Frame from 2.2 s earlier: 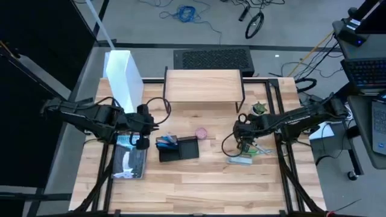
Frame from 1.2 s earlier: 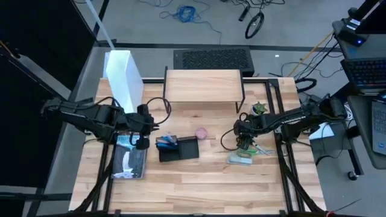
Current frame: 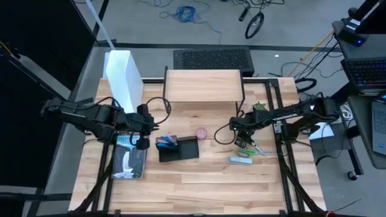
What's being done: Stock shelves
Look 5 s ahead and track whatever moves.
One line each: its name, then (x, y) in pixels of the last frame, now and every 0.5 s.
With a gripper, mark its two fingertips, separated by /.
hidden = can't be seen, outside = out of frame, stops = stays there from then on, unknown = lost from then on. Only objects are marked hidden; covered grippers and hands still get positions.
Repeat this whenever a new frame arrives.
red-handled scissors: (251, 143) (233, 138) (214, 133) (193, 132) (171, 131) (171, 133) stops
right gripper: (250, 139)/(247, 143) (233, 135)/(230, 139) (215, 131)/(213, 134) (192, 124)/(191, 128) (169, 118)/(169, 122) (168, 123)/(168, 126) (169, 126)/(169, 132) (175, 126)/(175, 137) (201, 126)/(200, 137) (236, 139)/(236, 150) (244, 144)/(244, 154)

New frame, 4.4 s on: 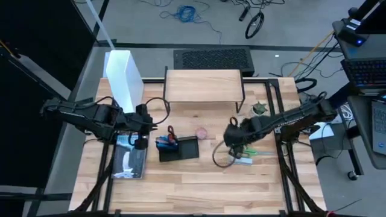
green-handled scissors: (252, 151) hidden hidden hidden hidden hidden hidden (224, 144) (220, 154) stops
right gripper: (234, 138)/(234, 149) (243, 143)/(242, 153) (249, 147)/(249, 156) (250, 149)/(250, 154) (249, 149)/(249, 153) (244, 148)/(244, 151) (233, 143)/(233, 146) (214, 132)/(214, 135) (207, 133)/(206, 137) (209, 143)/(209, 151) (214, 147)/(215, 157)

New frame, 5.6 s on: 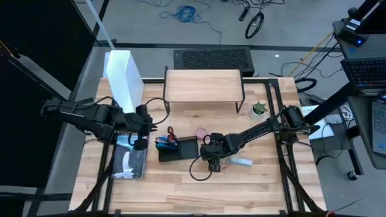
green-handled scissors: (220, 154) (220, 154) (220, 154) (220, 154) (220, 154) (220, 153) (203, 146) (185, 138) (169, 131) (170, 135) (172, 139)
right gripper: (217, 149)/(218, 159) (217, 151)/(217, 157) (216, 149)/(217, 157) (219, 149)/(220, 158) (220, 152)/(220, 156) (217, 151)/(218, 155) (199, 142)/(200, 146) (182, 133)/(182, 137) (168, 127)/(169, 131) (170, 131)/(172, 137) (173, 134)/(174, 143)

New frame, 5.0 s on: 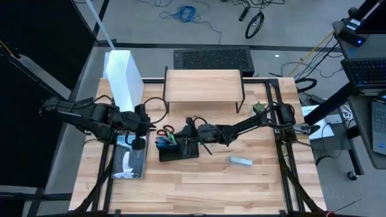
round pink container: hidden hidden (201, 133) (201, 133) (201, 133) (195, 138) (191, 143) (189, 146) (188, 149) stops
right gripper: (173, 134)/(174, 143) (189, 127)/(192, 136) (202, 128)/(202, 138) (201, 128)/(201, 139) (201, 128)/(201, 138) (195, 133)/(196, 143) (189, 138)/(191, 148) (187, 141)/(189, 152) stops

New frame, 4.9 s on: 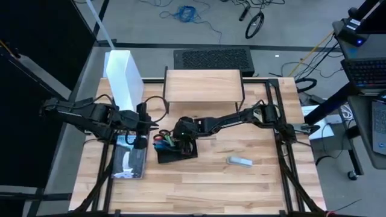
red-handled scissors: (164, 137) (164, 137) (162, 136) (163, 136) (166, 136) (167, 136) (167, 136) (166, 135) (165, 135) (168, 130) (179, 107)
green-handled scissors: (169, 142) (169, 142) (168, 140) (169, 141) (173, 140) (171, 140) (171, 141) (170, 141) (170, 140) (173, 134) (184, 112)
round pink container: (186, 150) (186, 150) (185, 153) (186, 154) (187, 156) (187, 156) (186, 157) (186, 156) (187, 155) (192, 150) (202, 132)
black desk organizer: (177, 151) (177, 151) (176, 149) (176, 149) (178, 151) (178, 151) (177, 151) (176, 150) (177, 149) (181, 144) (191, 124)
right gripper: (186, 139)/(188, 149) (186, 140)/(188, 149) (186, 143)/(186, 149) (187, 145)/(187, 149) (189, 145)/(188, 150) (189, 140)/(189, 149) (189, 141)/(188, 150) (188, 142)/(188, 150) (189, 144)/(188, 149) (193, 140)/(193, 144) (205, 121)/(204, 125)

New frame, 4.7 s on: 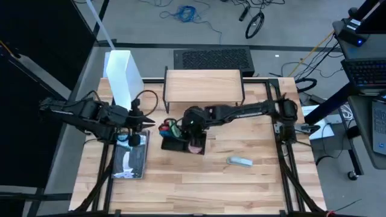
red-handled scissors: (170, 126) (186, 95) (204, 65) (209, 65) (213, 68) (213, 66) stops
green-handled scissors: (175, 131) (189, 100) (209, 67) (215, 67) (218, 71) (219, 67) stops
round pink container: (195, 147) (207, 121) (223, 92) (227, 91) (231, 91) (231, 88) stops
black desk organizer: (183, 141) (196, 113) (212, 84) (217, 84) (220, 85) (221, 82) stops
left gripper: (156, 122)/(156, 125) (153, 118)/(153, 122) (154, 118)/(154, 121) (154, 115)/(154, 119) (156, 115)/(156, 119) (157, 116)/(157, 119) (158, 114)/(158, 117) (159, 111)/(159, 114) (166, 101)/(166, 104) (181, 82)/(182, 85) (192, 75)/(193, 79)
right gripper: (197, 137)/(196, 141) (210, 110)/(209, 115) (227, 81)/(225, 85) (230, 80)/(229, 84) (233, 81)/(232, 85) (233, 77)/(232, 82) (234, 72)/(232, 78) (236, 66)/(233, 73) (239, 66)/(236, 73) (243, 74)/(241, 80) (247, 83)/(245, 88)

